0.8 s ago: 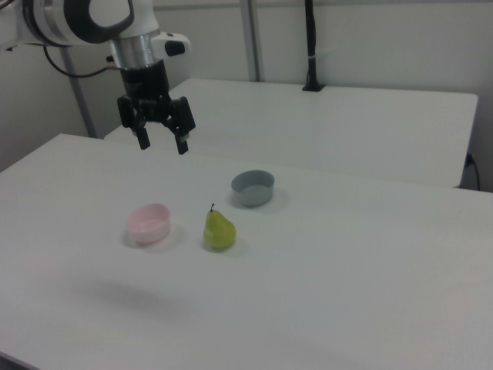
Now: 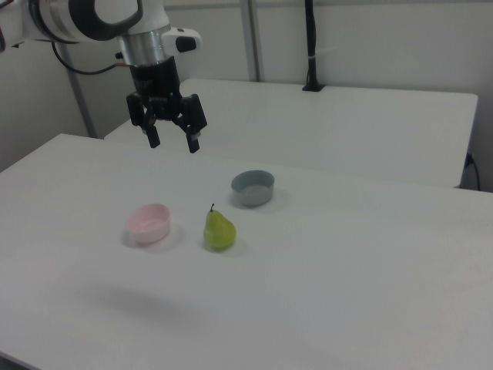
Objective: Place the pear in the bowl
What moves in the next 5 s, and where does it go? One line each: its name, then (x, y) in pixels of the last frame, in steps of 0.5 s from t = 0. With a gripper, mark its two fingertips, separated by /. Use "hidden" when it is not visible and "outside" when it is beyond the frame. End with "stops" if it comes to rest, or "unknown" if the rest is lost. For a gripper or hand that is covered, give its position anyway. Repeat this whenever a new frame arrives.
green pear: (220, 230) (220, 230) (220, 230) (220, 230) (220, 230) (220, 230) (221, 230) (215, 193) (197, 164) (163, 156) (148, 166)
gripper: (194, 150)/(158, 146) (208, 155)/(173, 152) (219, 176)/(186, 173) (223, 206)/(192, 203) (232, 228)/(202, 223) (234, 233)/(206, 230) (233, 233)/(207, 231) (227, 200)/(200, 197) (220, 163)/(193, 161) (181, 157)/(155, 155) (145, 164)/(120, 161)

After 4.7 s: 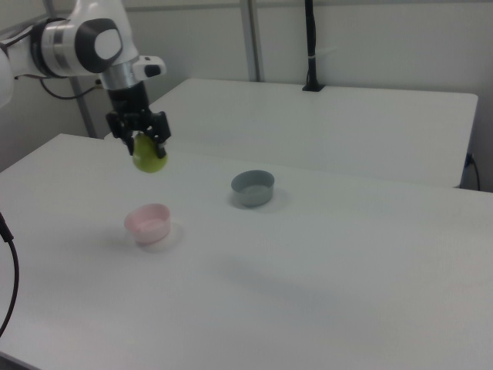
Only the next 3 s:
green pear: (149, 153) (147, 174) (145, 194) (144, 210) (145, 212) (147, 215) (148, 216)
gripper: (162, 157)/(136, 154) (146, 178)/(121, 175) (153, 210)/(129, 207) (156, 214)/(132, 210) (159, 215)/(133, 211) (161, 211)/(133, 207) (169, 174)/(140, 170)

